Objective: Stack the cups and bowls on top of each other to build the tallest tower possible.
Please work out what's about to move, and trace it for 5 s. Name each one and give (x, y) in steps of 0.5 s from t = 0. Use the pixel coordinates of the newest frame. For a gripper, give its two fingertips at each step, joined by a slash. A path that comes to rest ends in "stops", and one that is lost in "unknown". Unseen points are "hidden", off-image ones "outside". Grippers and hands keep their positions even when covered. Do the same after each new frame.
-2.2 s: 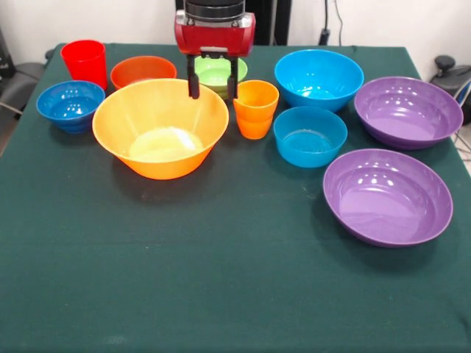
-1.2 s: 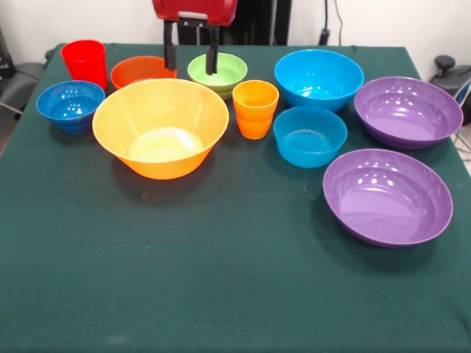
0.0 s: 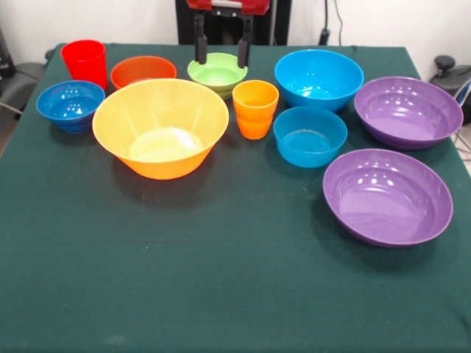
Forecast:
gripper: (241, 65)/(210, 62) (242, 78)/(212, 75) (235, 103)/(208, 100) (228, 114)/(203, 110) (226, 116)/(201, 113) (219, 121)/(194, 117) (212, 110)/(185, 106) (228, 104)/(200, 100) (240, 104)/(212, 99) (228, 109)/(201, 104) (223, 122)/(197, 116)

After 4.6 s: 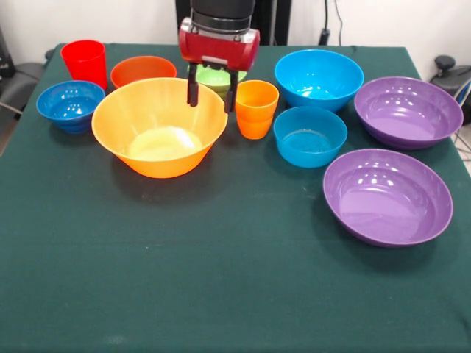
large yellow-orange bowl: (160, 126) (160, 126) (162, 123) (163, 122) (163, 122) (163, 122) (166, 121) (163, 124) (160, 127) (155, 126) (160, 138)
gripper: (227, 111)/(200, 106) (224, 123)/(198, 118) (228, 135)/(203, 131) (226, 140)/(200, 136) (225, 143)/(200, 139) (234, 154)/(210, 151) (235, 159)/(211, 156) (228, 158)/(209, 156) (221, 158)/(207, 156) (220, 144)/(210, 143) (214, 142)/(214, 142)

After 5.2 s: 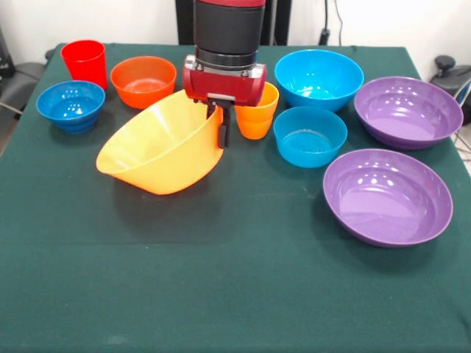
large yellow-orange bowl: (163, 143) (154, 131) (134, 116) (138, 107) (141, 100) (152, 88) (175, 76) (216, 69) (250, 71) (246, 69) (261, 61)
gripper: (219, 146)/(219, 146) (213, 134)/(213, 134) (187, 115)/(187, 115) (194, 107)/(194, 107) (195, 101)/(195, 101) (197, 82)/(197, 82) (213, 64)/(213, 64) (256, 49)/(256, 49) (296, 49)/(296, 49) (284, 38)/(284, 38) (298, 24)/(298, 24)

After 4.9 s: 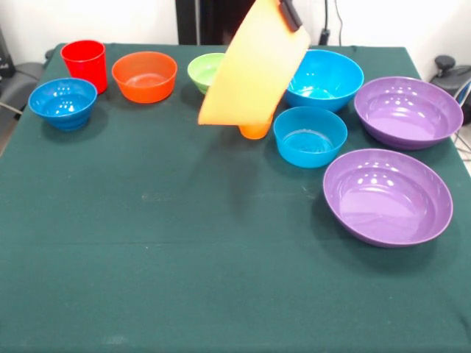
large yellow-orange bowl: (255, 63) (286, 57) (313, 55) (323, 64) (315, 92) (298, 99) (292, 109) (289, 125) (287, 138) (293, 138) (293, 141)
translucent teal-blue bowl: (310, 137) (310, 137) (310, 137) (310, 137) (310, 137) (300, 137) (300, 137) (319, 130) (326, 126) (334, 129) (336, 133)
gripper: (293, 28)/(293, 28) (320, 16)/(320, 16) outside (349, 5)/(349, 5) (332, 36)/(332, 36) (307, 55)/(307, 55) (300, 65)/(300, 65) (287, 98)/(287, 98) (285, 103)/(285, 103) (299, 102)/(299, 102) (294, 111)/(294, 111)

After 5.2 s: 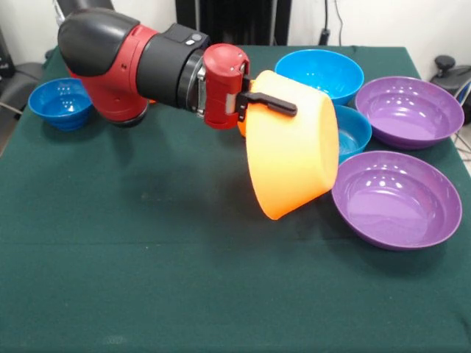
large yellow-orange bowl: (291, 143) (296, 154) (304, 158) (312, 162) (311, 164) (311, 165) (313, 169) (284, 188) (261, 187) (264, 182) (284, 188)
wide purple bowl: (396, 201) (404, 202) (411, 203) (419, 203) (419, 203) (419, 203) (421, 204) (417, 203) stops
gripper: (292, 114)/(292, 114) (296, 107)/(296, 107) (307, 109)/(307, 109) (314, 117)/(314, 117) (316, 106)/(310, 130) (315, 107)/(309, 130) (310, 133)/(303, 155) (270, 158)/(261, 184) (227, 140)/(217, 165) (248, 133)/(232, 157) (281, 146)/(255, 166)

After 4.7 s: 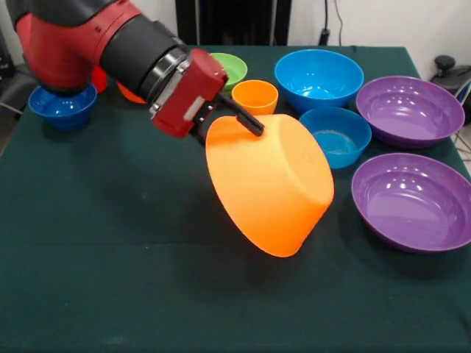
large yellow-orange bowl: (269, 182) (293, 192) (282, 194) (253, 192) (239, 191) (249, 186) (263, 177) (274, 169) (289, 160) (296, 151) (300, 144)
gripper: (258, 133)/(238, 156) (301, 160)/(270, 179) (300, 174)/(266, 190) (238, 176)/(212, 190) (213, 173)/(193, 188) (225, 162)/(211, 175) (248, 147)/(239, 156) (266, 126)/(263, 132) (292, 112)/(292, 113) (311, 95)/(311, 95) (318, 88)/(318, 88)

